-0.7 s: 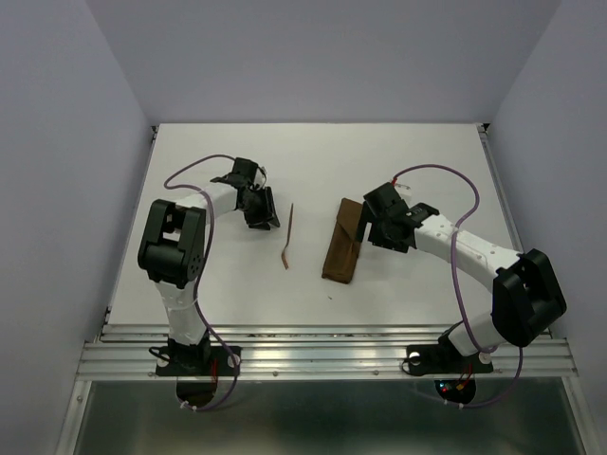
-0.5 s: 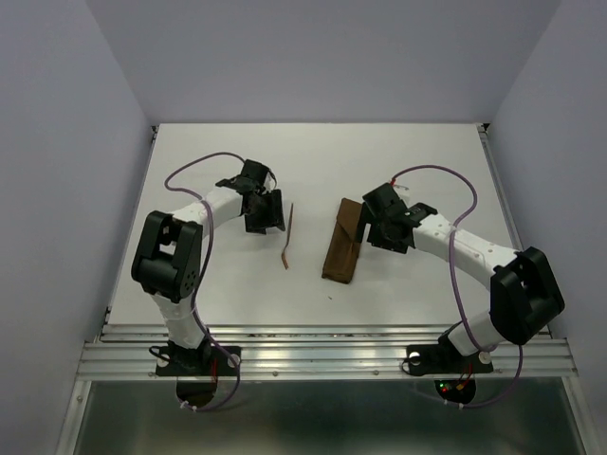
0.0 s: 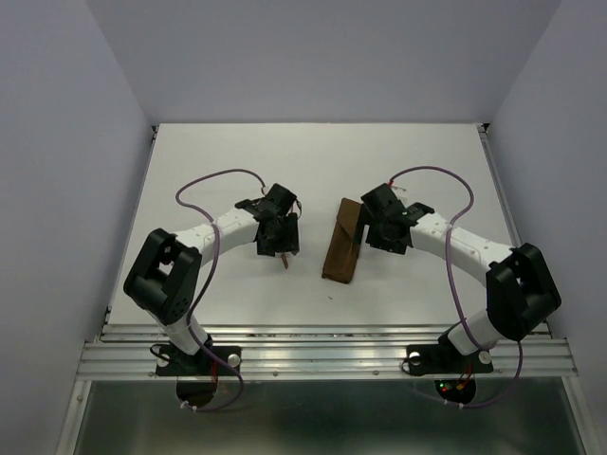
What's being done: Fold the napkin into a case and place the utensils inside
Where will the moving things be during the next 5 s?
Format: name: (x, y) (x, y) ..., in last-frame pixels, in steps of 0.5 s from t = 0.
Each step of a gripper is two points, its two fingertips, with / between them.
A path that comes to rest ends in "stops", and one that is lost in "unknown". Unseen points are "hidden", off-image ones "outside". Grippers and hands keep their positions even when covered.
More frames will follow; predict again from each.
copper fork: (287, 238) (294, 237) (301, 238) (305, 240) (303, 241) (303, 241) (303, 240) (303, 240) (319, 258) (327, 272) (333, 269)
robot's left gripper: (275, 253)/(294, 252) (281, 254)/(288, 253) (293, 254)/(293, 254) (295, 255)/(295, 255) (276, 251)/(289, 249) (284, 241)/(303, 242) (294, 240)/(303, 241) (300, 241)/(300, 241) (321, 256)/(321, 256) (326, 276)/(326, 276) (332, 271)/(332, 271)
robot's right gripper: (359, 241)/(387, 248) (359, 241)/(387, 248) (358, 241)/(387, 248) (358, 241)/(387, 248) (358, 241)/(387, 248) (358, 241)/(386, 248) (358, 241)/(387, 248) (359, 240)/(388, 247) (375, 230)/(403, 240) (382, 225)/(410, 236) (383, 226)/(411, 236)

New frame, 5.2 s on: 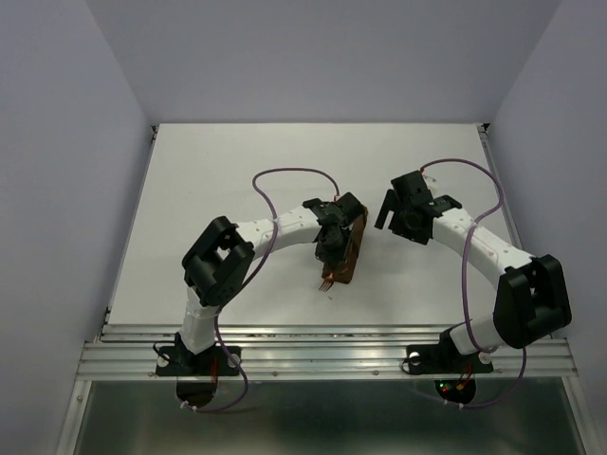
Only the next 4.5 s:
copper fork: (337, 265) (340, 247) (341, 242) (341, 238) (341, 232) stops
robot's left gripper: (336, 267)/(336, 267) (337, 252)/(337, 252) (339, 248)/(339, 248) (340, 245)/(340, 245) (336, 236)/(336, 236) (340, 235)/(340, 235) (342, 232)/(342, 232) (338, 233)/(345, 234) (320, 227)/(337, 231) (265, 184)/(285, 182)
robot's right gripper: (382, 226)/(410, 237) (383, 229)/(411, 239) (384, 232)/(412, 242) (384, 233)/(412, 244) (384, 233)/(412, 244) (384, 236)/(412, 247) (384, 235)/(412, 247) (384, 235)/(412, 247) (387, 231)/(416, 245) (399, 217)/(428, 232)

